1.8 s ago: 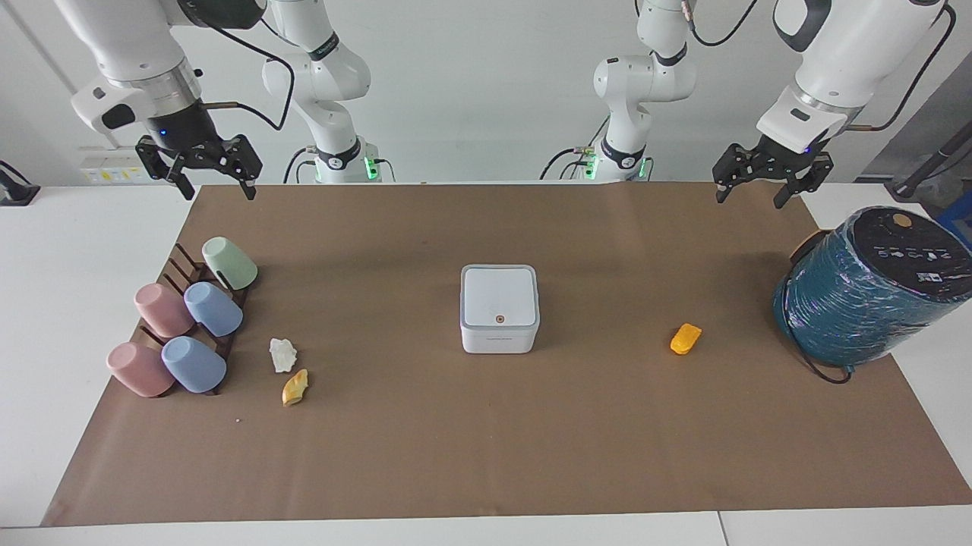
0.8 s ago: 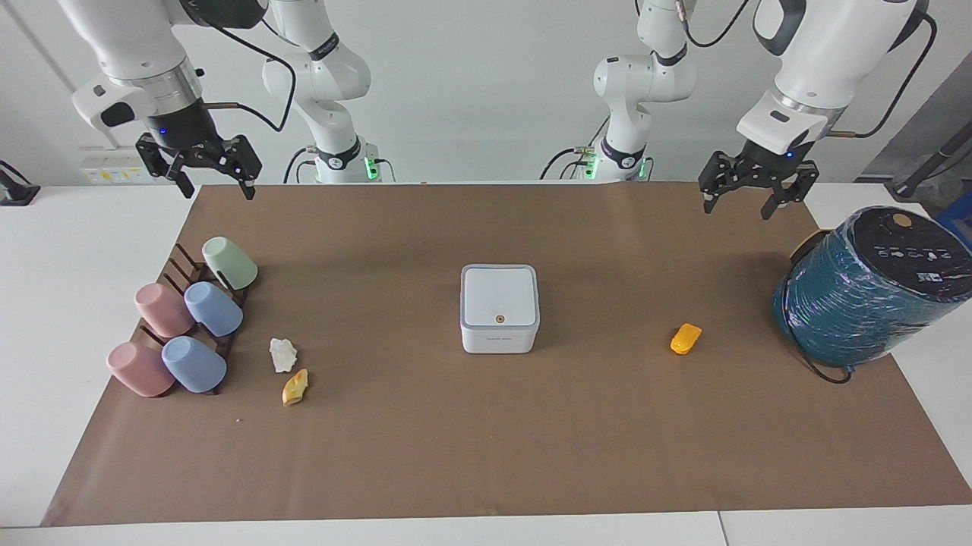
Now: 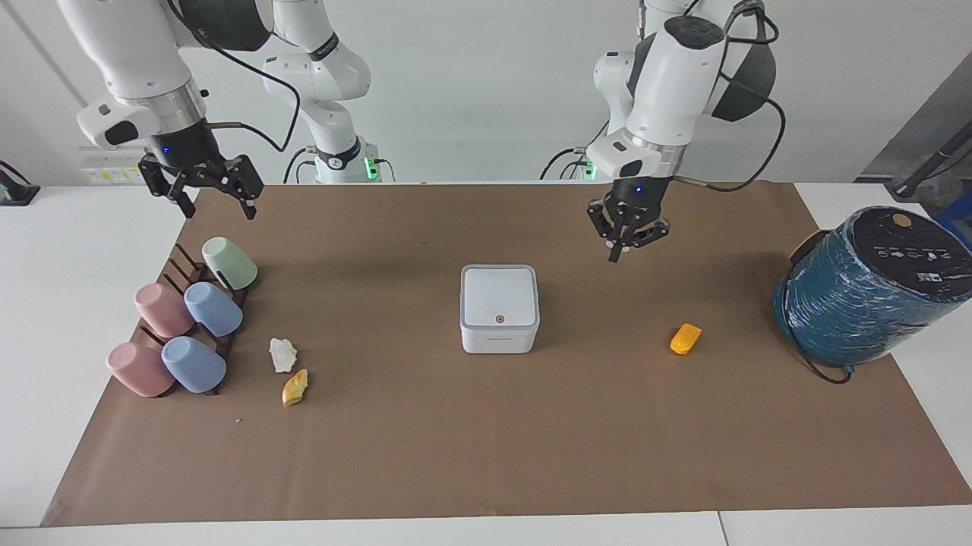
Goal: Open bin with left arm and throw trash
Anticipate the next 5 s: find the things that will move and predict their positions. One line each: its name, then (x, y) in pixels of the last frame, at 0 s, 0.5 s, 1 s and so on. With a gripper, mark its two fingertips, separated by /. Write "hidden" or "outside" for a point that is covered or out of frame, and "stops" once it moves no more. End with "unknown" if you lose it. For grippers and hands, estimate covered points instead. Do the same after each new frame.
white bin lid: (498, 296) (498, 296) (498, 296) (498, 296) (498, 287) (499, 272) (500, 261) stops
crumpled white paper: (282, 355) (282, 355) (282, 355) (282, 355) (282, 355) (304, 343) (385, 317) (477, 303) (495, 308) (485, 313) (483, 315)
robot's left gripper: (613, 259)/(614, 260) (535, 299)/(536, 299) (506, 312)/(507, 312) (499, 319)/(499, 319) (500, 315)/(501, 315) (533, 263)/(533, 263) (592, 252)/(594, 252) (644, 279)/(687, 288) (688, 313)/(738, 325) (682, 330)/(727, 344) (671, 335)/(713, 350)
robot's right gripper: (193, 215)/(249, 216) (214, 303)/(268, 302) (245, 359)/(294, 353) (262, 358)/(304, 352) (284, 356)/(291, 355) (289, 341)/(293, 341) (391, 313)/(395, 313) (480, 298)/(484, 298) (496, 299)/(502, 299) (475, 299)/(515, 300) (372, 324)/(422, 323)

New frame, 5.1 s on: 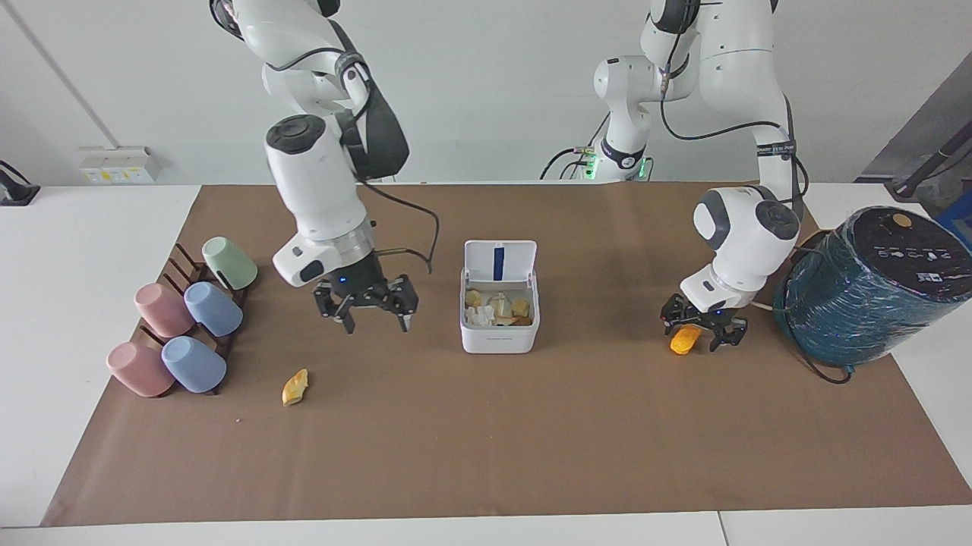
pale yellow food scrap: (295, 387) (295, 387) (295, 388) (295, 389) (296, 380) (329, 347) (419, 311) (481, 299) (495, 297) (510, 305) (513, 309)
orange food scrap: (685, 338) (690, 340) (688, 329) (637, 322) (567, 307) (504, 299) (495, 300) stops
robot's left gripper: (670, 335)/(712, 350) (679, 341)/(698, 348) (679, 329)/(697, 336) (604, 320)/(623, 328) (525, 300)/(541, 309) (489, 282)/(515, 300) (509, 277)/(549, 301) (582, 273)/(628, 287) (671, 255)/(720, 260) (712, 212)/(765, 216) (715, 185)/(770, 189)
robot's right gripper: (351, 331)/(401, 330) (277, 384)/(327, 378) (274, 395)/(319, 392) (283, 394)/(313, 391) (292, 389)/(299, 389) (329, 342)/(333, 342) (424, 313)/(428, 314) (499, 297)/(503, 298) (493, 302)/(510, 304) (479, 298)/(521, 304) (484, 295)/(527, 298)

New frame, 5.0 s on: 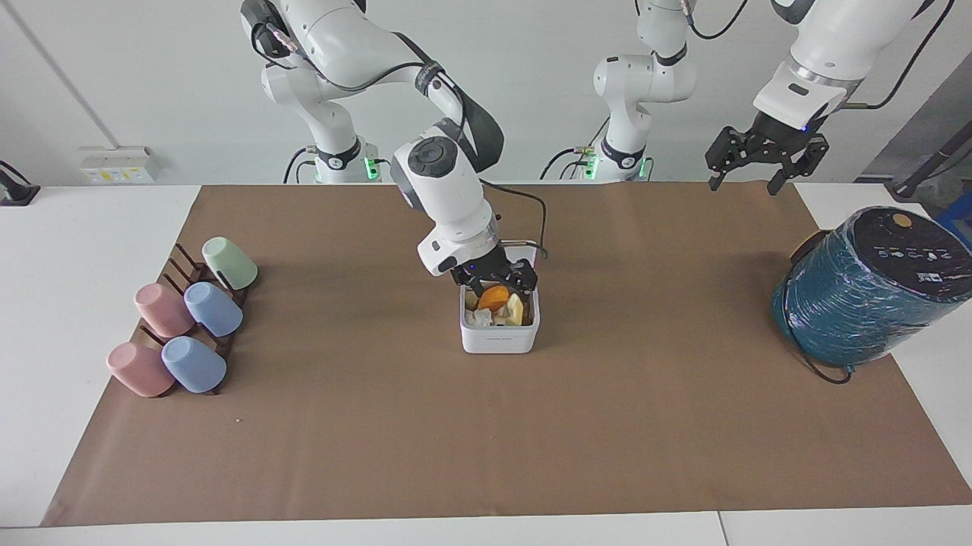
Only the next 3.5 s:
robot's right gripper: (484, 295)/(527, 298) (475, 294)/(521, 294) (365, 307)/(418, 308) (262, 266)/(319, 274) (171, 218)/(229, 225) (171, 204)/(228, 210) (186, 193)/(242, 197) (189, 193)/(245, 197)

